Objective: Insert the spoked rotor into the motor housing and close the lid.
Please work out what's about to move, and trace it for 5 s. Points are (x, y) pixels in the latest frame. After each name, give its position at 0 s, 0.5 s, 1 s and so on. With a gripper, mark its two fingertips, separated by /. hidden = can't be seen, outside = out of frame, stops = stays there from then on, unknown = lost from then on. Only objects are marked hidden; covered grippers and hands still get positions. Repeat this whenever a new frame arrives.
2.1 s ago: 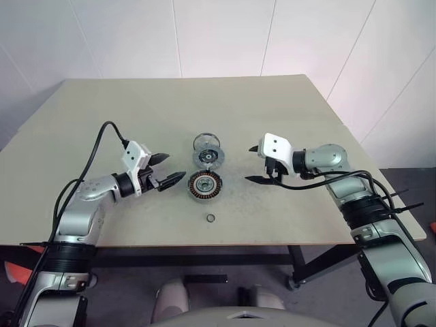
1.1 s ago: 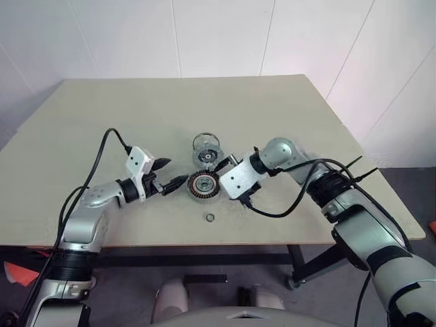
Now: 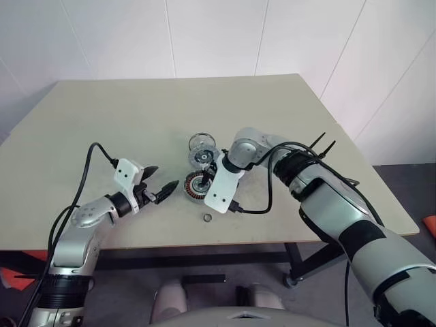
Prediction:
motor housing with copper coils: (201, 187) (202, 187) (215, 179) (234, 168) (234, 170) stops
round grey motor lid: (204, 157) (204, 158) (220, 153) (242, 146) (245, 150) stops
small metal ring: (207, 217) (207, 217) (207, 217) (207, 217) (208, 217) (207, 217) (209, 215) (208, 216) (211, 216) (211, 214) (213, 202)
left gripper: (159, 167)/(179, 181) (157, 165)/(178, 178) (162, 164)/(182, 177) (166, 163)/(185, 178) (169, 162)/(187, 176) (168, 162)/(186, 177) (169, 160)/(187, 175) (166, 163)/(183, 178) (163, 167)/(181, 183) stops
right gripper: (203, 185)/(214, 192) (206, 185)/(214, 191) (220, 178)/(227, 183) (239, 168)/(246, 173) (235, 168)/(243, 174) (213, 166)/(230, 194) (200, 180)/(202, 209) (208, 185)/(210, 214) (206, 196)/(207, 225) (205, 208)/(207, 220) (208, 198)/(209, 207)

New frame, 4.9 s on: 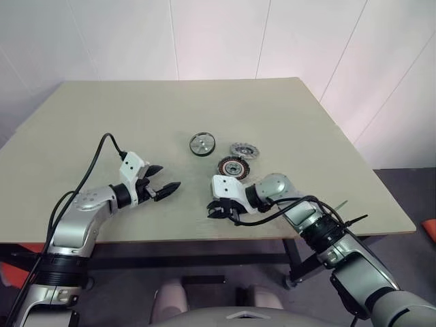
small metal ring: (211, 212) (219, 163) (231, 170) stops
left gripper: (163, 167)/(181, 183) (165, 166)/(183, 181) (164, 166)/(182, 181) (164, 166)/(181, 181) (163, 167)/(181, 182) (163, 167)/(181, 182) (163, 168)/(181, 182) (163, 168)/(181, 182) (163, 168)/(181, 182) (163, 167)/(181, 179) (163, 161)/(182, 166)
right gripper: (206, 207)/(208, 217) (215, 159)/(215, 168) (228, 166)/(227, 172) (230, 159)/(229, 168) (232, 153)/(232, 163) (234, 149)/(237, 153) (238, 163)/(238, 168) (234, 164)/(234, 169) (230, 159)/(231, 163) (230, 165)/(230, 168) (233, 155)/(233, 158)

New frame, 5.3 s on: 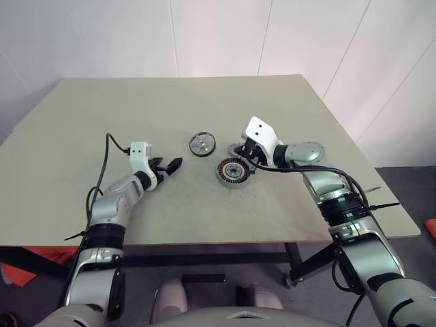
motor housing with copper coils: (233, 172) (239, 173) (240, 174) (240, 174) (239, 174) (239, 174) (240, 174) (241, 174) (243, 174) (241, 174) (238, 174)
round grey motor lid: (243, 151) (249, 152) (251, 152) (250, 152) (249, 152) (249, 152) (251, 152) (252, 152) (253, 153) (251, 152) (249, 152)
spoked rotor: (202, 144) (208, 144) (214, 142) (215, 139) (214, 136) (223, 140) (238, 155) (242, 164) (245, 168) (242, 170) (238, 171)
left gripper: (163, 158)/(182, 158) (192, 145)/(200, 141) (210, 146)/(212, 142) (211, 145)/(212, 142) (208, 143)/(209, 140) (214, 148)/(215, 145) (229, 162)/(229, 159) (233, 169)/(234, 166) (238, 167)/(238, 164) (221, 160)/(222, 158) (202, 155)/(203, 153)
right gripper: (234, 149)/(235, 151) (236, 146)/(237, 149) (238, 144)/(239, 146) (254, 140)/(254, 143) (273, 136)/(273, 139) (290, 136)/(291, 140) (302, 140)/(303, 143) (306, 139)/(307, 142) (305, 140)/(305, 143) (274, 142)/(275, 145) (242, 152)/(242, 155)

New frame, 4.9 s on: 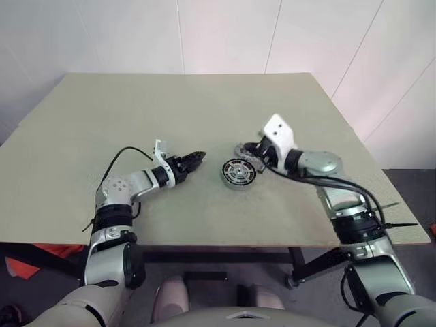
motor housing with copper coils: (238, 174) (237, 174) (236, 173) (233, 172) (230, 165) (216, 160) (197, 167) (195, 176) (197, 176) (197, 176) (194, 176)
round grey motor lid: (249, 152) (248, 152) (247, 151) (244, 150) hidden hidden (225, 160) (224, 162) (226, 164) (225, 164) (221, 162)
spoked rotor: (239, 171) (238, 172) (237, 171) (233, 169) (230, 162) (218, 158) (198, 164) (195, 174) (197, 174) (197, 174) (194, 174)
left gripper: (204, 155)/(206, 153) (197, 157)/(199, 155) (195, 161)/(196, 159) (190, 165)/(191, 163) (189, 165)/(191, 163) (188, 164)/(190, 162) (174, 159)/(175, 157) (163, 154)/(163, 152) (177, 157)/(177, 155) (179, 158)/(181, 156) (174, 158)/(175, 156)
right gripper: (244, 144)/(244, 148) (246, 161)/(246, 165) (253, 154)/(256, 162) (242, 162)/(249, 171) (240, 163)/(245, 169) (230, 163)/(232, 169) (213, 166)/(218, 172) (218, 152)/(220, 165) (238, 132)/(227, 149) (247, 178)/(236, 165) (234, 172)/(223, 156)

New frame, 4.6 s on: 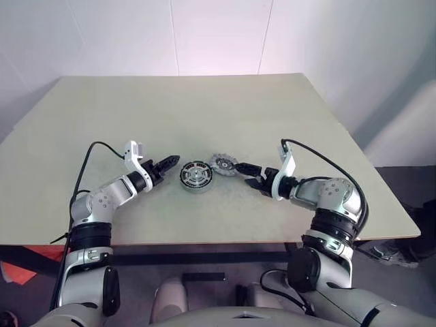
round grey motor lid: (224, 164) (220, 162) (216, 160) (201, 167) (194, 170) (192, 170) (192, 171) stops
left gripper: (178, 158)/(180, 156) (172, 158)/(174, 156) (161, 155)/(162, 153) (148, 149)/(149, 147) (148, 149)/(149, 147) (152, 152)/(152, 150) (151, 152)/(152, 150) (151, 153)/(152, 151) (152, 154)/(153, 152) (155, 156)/(155, 154) (156, 158)/(157, 156)
right gripper: (245, 181)/(234, 166) (232, 170)/(221, 154) (222, 160)/(208, 145) (214, 145)/(196, 146) (204, 149)/(188, 166) (199, 157)/(185, 178) (199, 158)/(186, 178) (200, 160)/(188, 178) stops

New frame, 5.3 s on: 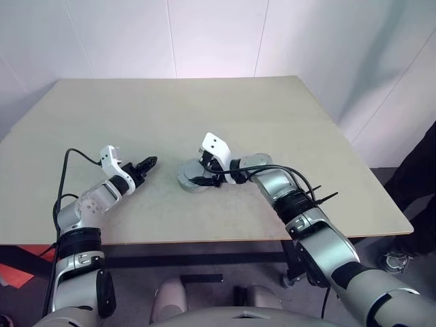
left gripper: (156, 159)/(157, 157) (166, 164)/(167, 162) (178, 170)/(180, 168) (189, 175)/(190, 173) (186, 173)/(187, 171) (183, 170)/(184, 168) (178, 167)/(178, 165) (174, 166)/(174, 164) (176, 167)/(176, 165) (177, 168)/(178, 166) (163, 162)/(163, 159)
right gripper: (198, 161)/(189, 180) (200, 161)/(190, 180) (202, 162)/(191, 180) (208, 161)/(193, 181) (208, 168)/(196, 176) (208, 174)/(199, 170) (203, 174)/(192, 169) (202, 172)/(193, 166) (203, 172)/(195, 168) (216, 136)/(198, 140) (190, 161)/(178, 185)

